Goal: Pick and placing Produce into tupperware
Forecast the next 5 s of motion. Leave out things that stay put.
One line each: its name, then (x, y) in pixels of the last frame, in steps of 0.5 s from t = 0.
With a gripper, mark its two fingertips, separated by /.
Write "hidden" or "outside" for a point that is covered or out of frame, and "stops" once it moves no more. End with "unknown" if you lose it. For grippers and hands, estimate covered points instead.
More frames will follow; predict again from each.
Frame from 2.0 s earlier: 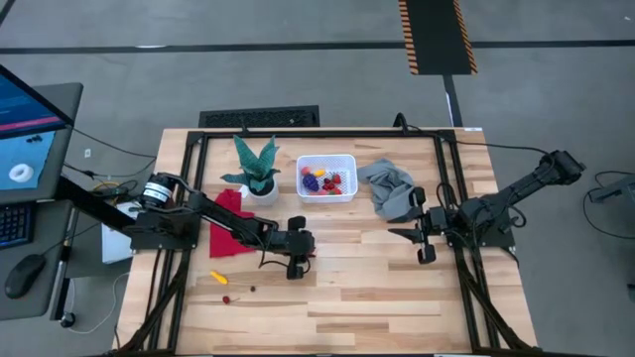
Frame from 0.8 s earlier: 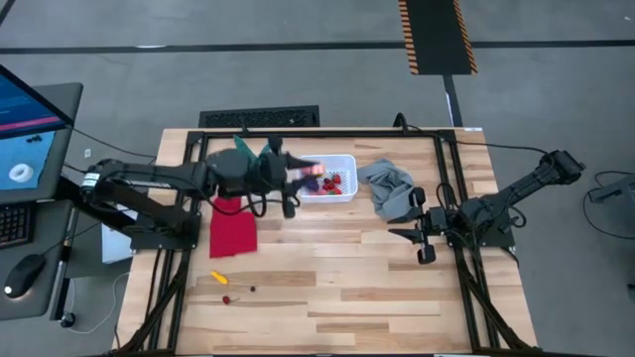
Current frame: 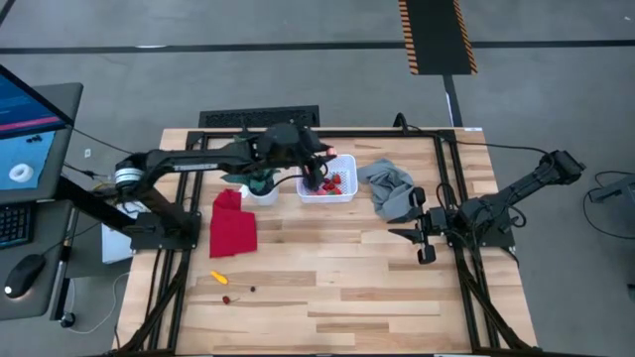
pink toy fruit: (330, 152) hidden hidden hidden hidden hidden hidden (323, 175) stops
robot's left gripper: (333, 148)/(335, 154) (324, 173)/(326, 178) (321, 175)/(323, 180) (327, 166)/(329, 171) (328, 176)/(330, 180) (328, 168)/(332, 175) (324, 163)/(328, 177) (328, 146)/(328, 164) (276, 158)/(270, 180) (250, 209)/(245, 228) (245, 245)/(245, 262)
robot's right gripper: (388, 230)/(388, 222) (388, 230)/(388, 222) (388, 230)/(388, 222) (389, 228)/(388, 220) (384, 225)/(383, 217) (384, 226)/(384, 219) (385, 227)/(384, 220) (387, 225)/(386, 217) (383, 220)/(383, 213) (378, 218)/(377, 210) (377, 218)/(377, 211)

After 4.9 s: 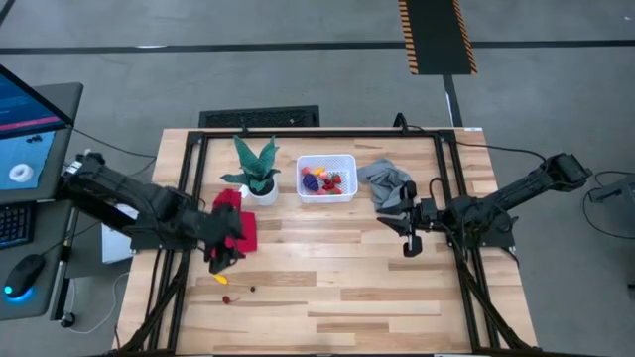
red cherry: (226, 299) hidden hidden hidden hidden hidden hidden (297, 242) (307, 234) (321, 236) (329, 237)
robot's left gripper: (245, 240)/(245, 257) (232, 275)/(232, 293) (238, 295)/(238, 312) (238, 294)/(238, 308) (240, 301)/(240, 301) (251, 297)/(251, 297) (271, 281)/(271, 281) (298, 254)/(298, 254) (315, 231)/(315, 231) (329, 233)/(329, 233) (338, 234)/(338, 234)
robot's right gripper: (377, 218)/(377, 211) (377, 218)/(377, 211) (377, 218)/(377, 211) (377, 218)/(377, 211) (377, 218)/(377, 211) (377, 218)/(377, 211) (375, 220)/(375, 213) (361, 227)/(361, 220) (335, 239)/(336, 220) (327, 243)/(327, 222) (328, 248)/(327, 227)

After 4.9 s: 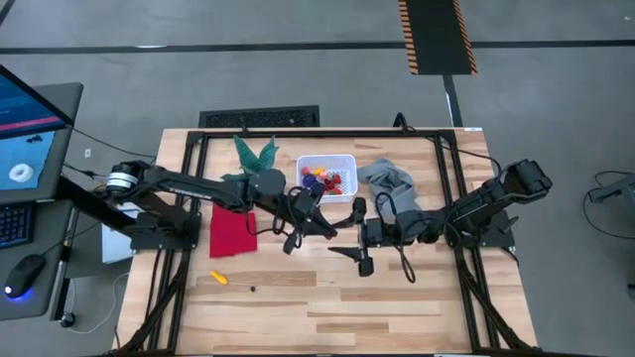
red cherry: (328, 237) (329, 238) (329, 238) (327, 233) (330, 200) (331, 186) (331, 181) hidden hidden (336, 178) (336, 178)
robot's left gripper: (336, 235)/(336, 235) (337, 233)/(337, 233) (339, 228)/(339, 228) (315, 218)/(308, 230) (273, 230)/(266, 247) (266, 235)/(264, 251) (263, 240)/(262, 255) (252, 232)/(253, 246) (229, 249)/(231, 262) (215, 267)/(214, 279) (218, 269)/(217, 279)
robot's right gripper: (328, 248)/(327, 226) (328, 242)/(327, 233) (328, 240)/(328, 236) (327, 239)/(327, 234) (325, 205)/(326, 201) (336, 175)/(337, 172) (329, 177)/(335, 171) (315, 179)/(318, 171) (316, 210)/(315, 200) (315, 215)/(315, 205) (315, 215)/(315, 206)

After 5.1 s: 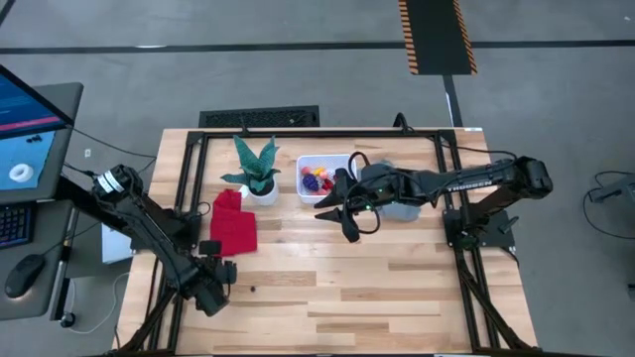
robot's left gripper: (218, 269)/(217, 280) (216, 270)/(215, 279) (215, 275)/(214, 280) (217, 273)/(217, 275) (238, 269)/(238, 271) (266, 258)/(265, 260) (274, 249)/(274, 251) (278, 252)/(278, 253) (279, 251)/(278, 252) (275, 247)/(275, 249) (258, 245)/(258, 259)
robot's right gripper: (315, 216)/(315, 207) (316, 220)/(315, 210) (316, 221)/(315, 212) (317, 225)/(316, 216) (320, 237)/(319, 229) (321, 245)/(320, 235) (297, 254)/(295, 239) (288, 254)/(286, 241) (288, 253)/(288, 249) stops

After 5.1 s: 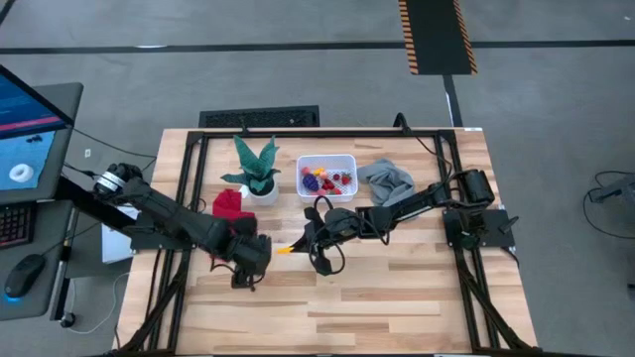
yellow toy banana: (286, 250) (292, 234) (303, 204) (319, 177) (333, 167) (333, 174) stops
robot's left gripper: (255, 248)/(254, 264) (258, 255)/(257, 271) (234, 263)/(233, 283) (220, 270)/(218, 291) (220, 272)/(218, 292) (221, 275)/(218, 296) (221, 275)/(218, 296) (232, 265)/(231, 285) (266, 264)/(260, 283) (276, 227)/(273, 243) (268, 251)/(264, 265)
robot's right gripper: (291, 251)/(290, 249) (299, 239)/(298, 237) (307, 208)/(307, 206) (323, 164)/(324, 162) (336, 170)/(336, 168) (335, 174)/(336, 172) (329, 173)/(332, 169) (321, 177)/(327, 168) (324, 177)/(324, 163) (350, 246)/(341, 226) (363, 281)/(356, 259)

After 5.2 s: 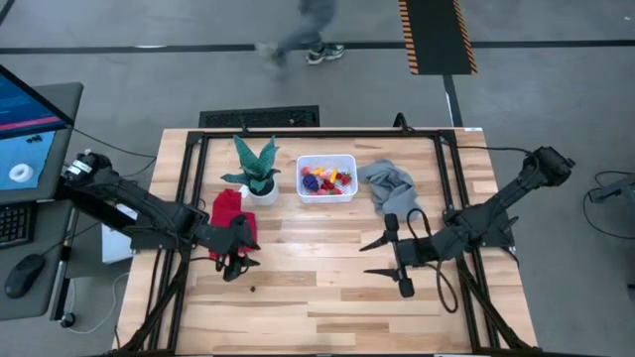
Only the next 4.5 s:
small dark blueberry: (253, 289) (253, 289) (253, 289) (258, 292) (258, 292) (260, 292) (261, 291) (269, 291) stops
robot's left gripper: (261, 250)/(260, 264) (247, 265)/(247, 278) (249, 276)/(250, 289) (250, 289)/(250, 299) (254, 287)/(254, 295) (259, 286)/(259, 294) (259, 292)/(259, 294) (260, 297)/(260, 297) (262, 296)/(262, 296) (268, 284)/(268, 294)

